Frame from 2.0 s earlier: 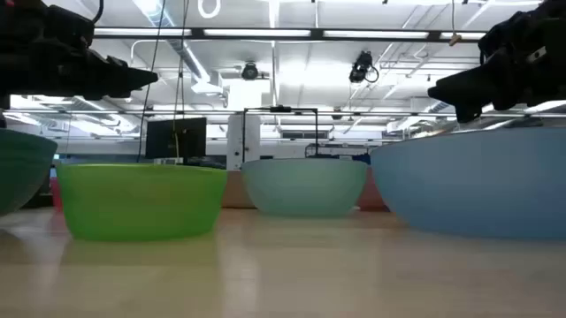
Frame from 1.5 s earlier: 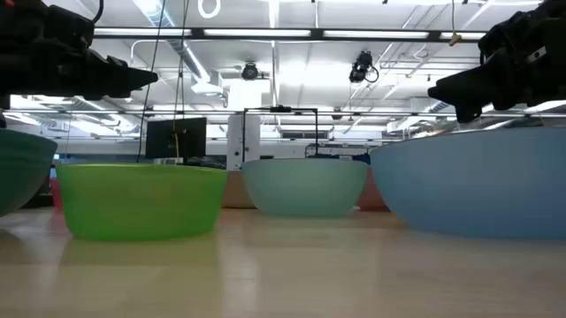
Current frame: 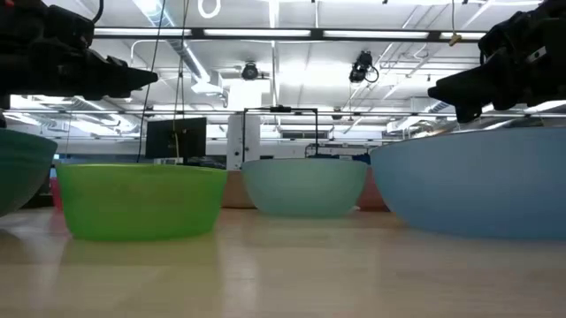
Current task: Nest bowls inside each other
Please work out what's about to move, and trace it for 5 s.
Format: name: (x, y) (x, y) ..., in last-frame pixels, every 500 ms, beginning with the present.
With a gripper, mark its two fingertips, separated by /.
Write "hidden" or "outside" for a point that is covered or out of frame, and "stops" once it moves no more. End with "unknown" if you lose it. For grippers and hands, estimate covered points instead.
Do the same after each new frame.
robot's left gripper: (155, 78)/(150, 77) (155, 66)/(150, 63) (147, 22)/(140, 11) outside (179, 47)/(177, 41) (198, 67)/(192, 67) (174, 58)/(167, 59) (147, 51)/(142, 50) (140, 42)/(139, 39) stops
robot's right gripper: (439, 86)/(433, 92) (439, 75)/(432, 82) (445, 18)/(438, 29) (426, 31)/(422, 42) (372, 11)/(375, 15) (351, 74)/(359, 77) (325, 133)/(339, 135) (345, 145)/(360, 147) (357, 164)/(374, 165) (337, 183)/(354, 185) (343, 188)/(344, 189)

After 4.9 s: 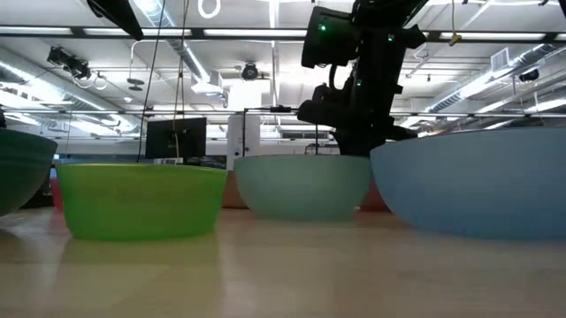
mint green bowl: (302, 186) (304, 143) (386, 132) (468, 121) (485, 133) (485, 152) (483, 159) (481, 159) (479, 159) (477, 161) (474, 164)
large blue bowl: (501, 183) (501, 183) (501, 183) (501, 183) (494, 183) (486, 183) (481, 183) (477, 182) stops
robot's left gripper: (142, 41)/(142, 38) (143, 41)/(142, 38) (144, 40)/(144, 37) (168, 49)/(168, 47) (180, 45)/(179, 42) (211, 21)/(210, 17) (232, 41)/(232, 39) (231, 41)/(231, 39) (230, 43)/(230, 40) (225, 48)/(225, 45) (225, 48)/(225, 46)
robot's right gripper: (345, 189)/(347, 189) (337, 151)/(337, 151) (435, 83)/(435, 83) (462, 106)/(462, 106) (476, 104)/(483, 111) (455, 74)/(463, 82) (475, 132)/(483, 132) (461, 89)/(465, 92) (498, 95)/(498, 95) (500, 115)/(500, 115) (481, 90)/(481, 90)

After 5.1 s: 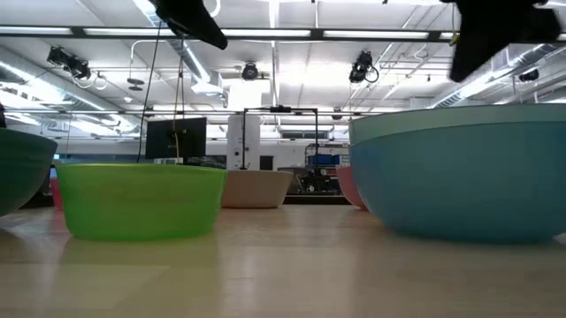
mint green bowl: (473, 164) (473, 164) (473, 164) (475, 155) stops
beige bowl: (251, 189) (251, 189) (251, 189) (251, 189) (251, 189) (251, 189) (251, 189) (251, 189) (251, 189) (252, 189) (270, 162)
robot's left gripper: (227, 46)/(227, 44) (234, 37)/(235, 34) (231, 41)/(232, 38) (231, 41)/(232, 38) (229, 51)/(229, 50) (229, 127)/(226, 130) (246, 136)/(244, 138) (235, 163)/(230, 166) (239, 175)/(234, 179) (242, 177)/(242, 178) (262, 155)/(262, 155)
robot's right gripper: (454, 81)/(454, 81) (390, 107)/(390, 107) (387, 121)/(387, 121) (377, 134)/(377, 134) (382, 78)/(382, 78) outside (414, 24)/(414, 25) (421, 32)/(423, 34) (420, 67)/(422, 69) (414, 63)/(416, 65) (418, 63)/(420, 64)

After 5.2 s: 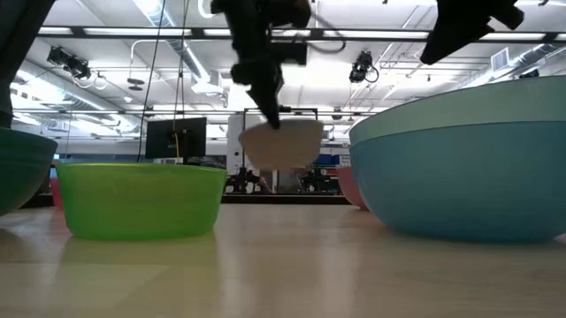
mint green bowl: (475, 151) (475, 151) (476, 147) (468, 146) (463, 153) stops
large blue bowl: (474, 182) (474, 182) (474, 182) (466, 182) (461, 182) stops
beige bowl: (281, 145) (345, 67) (393, 63) (421, 68) (454, 125) (461, 139) stops
robot's left gripper: (277, 126)/(277, 126) (302, 15)/(301, 14) (356, 5)/(355, 4) (383, 7)/outside outside (180, 3)/outside (76, 24)/(68, 16) (3, 107)/outside (13, 140)/outside (19, 140)/outside outside
robot's right gripper: (426, 63)/(429, 64) (440, 58)/(443, 58) (439, 54)/(442, 55) (438, 52)/(441, 52) (440, 54)/(443, 54) (443, 48)/(446, 48) (449, 49)/(452, 50) stops

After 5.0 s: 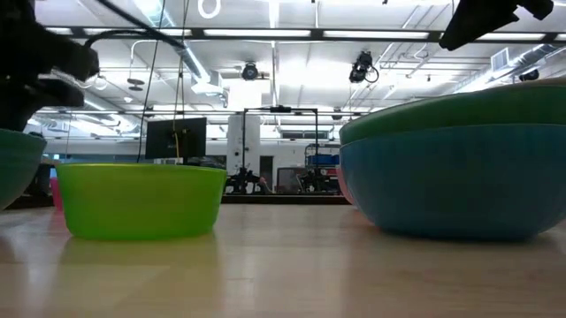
beige bowl: (461, 139) (461, 139) (461, 139) (461, 139) (461, 138) (461, 137) (461, 137) (461, 137) (460, 134) (459, 130) (459, 126)
teal ribbed bowl: (3, 171) (0, 169) hidden (368, 15) (423, 65) (440, 107) (443, 113) (446, 118) (448, 118) (449, 115) (445, 105)
robot's left gripper: outside outside outside (339, 40)/(340, 40) (373, 70)/(377, 65) (366, 33)/(375, 17) (272, 22)/(273, 18) outside outside stops
robot's right gripper: (446, 48)/(452, 50) (446, 48)/(451, 50) (446, 48)/(451, 49) (443, 12)/(447, 16) (444, 12)/(448, 16) (448, 24)/(452, 27) (465, 94)/(470, 94) (450, 116)/(458, 116) (436, 156)/(444, 153) (432, 170)/(439, 167) (417, 167)/(425, 166)

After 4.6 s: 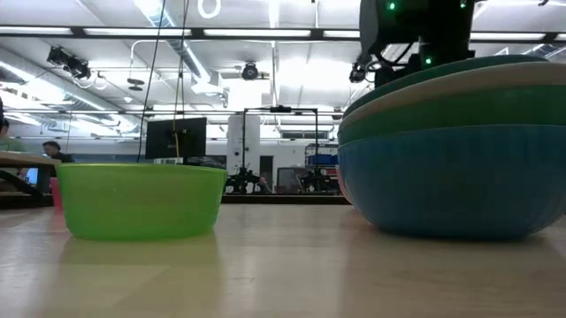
teal ribbed bowl: (449, 115) (444, 103) (441, 95) hidden hidden hidden hidden hidden hidden hidden hidden
pale blue ribbed bowl: hidden hidden hidden hidden (416, 74) (422, 73) (428, 73) (431, 72) (431, 72) (431, 72) (441, 68)
pink bowl: (378, 188) (378, 188) (367, 188) (350, 187) (350, 187) (350, 187) (350, 187) (350, 187) (364, 186) (379, 105) (440, 51)
robot's right gripper: (428, 165)/(435, 163) (422, 174)/(429, 173) (429, 191)/(429, 191) (417, 136)/(417, 136) (404, 21)/(404, 23) outside/(412, 22) (348, 108)/(356, 111) (336, 167)/(346, 170) (344, 184)/(347, 184) (344, 96)/(344, 96) (423, 3)/(423, 3)

